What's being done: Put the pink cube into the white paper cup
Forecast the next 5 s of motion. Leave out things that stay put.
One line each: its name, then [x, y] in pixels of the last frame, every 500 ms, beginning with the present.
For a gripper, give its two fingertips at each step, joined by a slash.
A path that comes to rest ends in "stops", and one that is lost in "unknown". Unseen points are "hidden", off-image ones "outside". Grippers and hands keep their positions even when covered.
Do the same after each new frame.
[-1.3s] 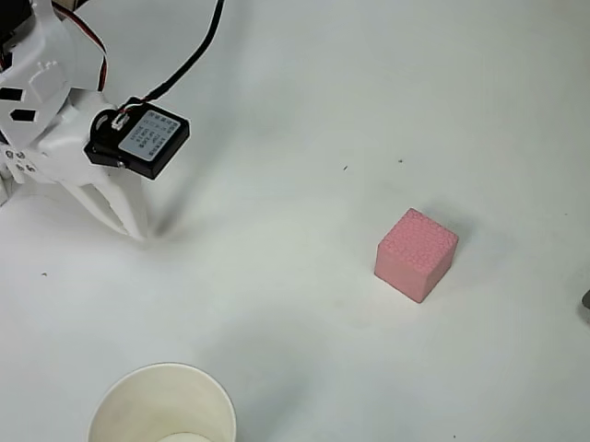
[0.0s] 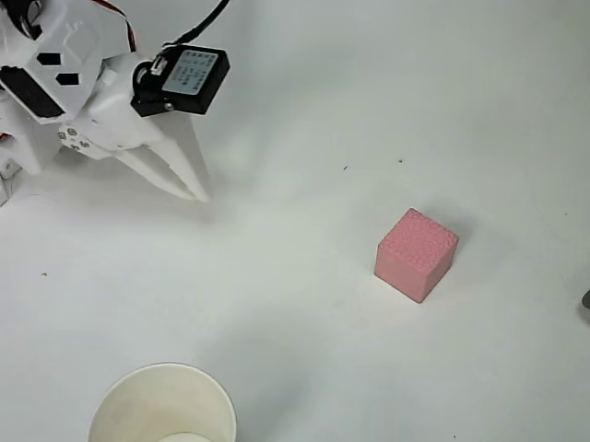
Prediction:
pink cube: [417, 255] [417, 255] [417, 255] [417, 255] [417, 255] [417, 255] [417, 255] [431, 249] [426, 244] [408, 236] [372, 251]
white robot gripper: [195, 199]/[206, 201] [268, 199]/[289, 200] [325, 213]/[358, 211] [352, 230]/[416, 225] [356, 238]/[432, 231] [360, 246]/[448, 238] [366, 259]/[461, 252] [391, 262]/[468, 256] [391, 259]/[456, 254] [373, 250]/[440, 249] [334, 263]/[404, 266]

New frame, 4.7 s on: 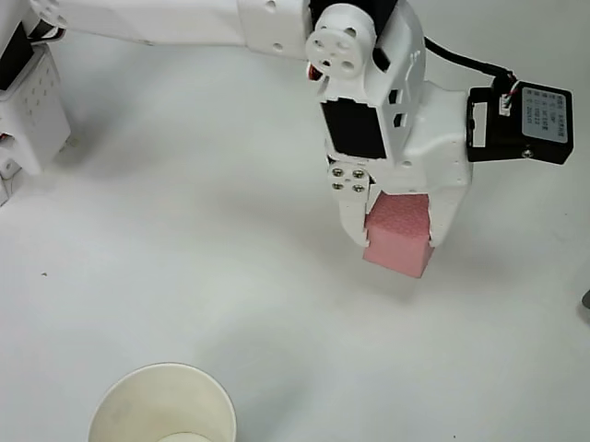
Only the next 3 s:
pink cube: [401, 232] [352, 263] [298, 284] [224, 330] [190, 370] [184, 402] [178, 433]
white robot gripper: [365, 246]/[433, 246] [314, 274]/[385, 279] [249, 292]/[327, 303] [171, 331]/[248, 353] [126, 361]/[209, 390] [104, 381]/[199, 414] [83, 401]/[189, 437]

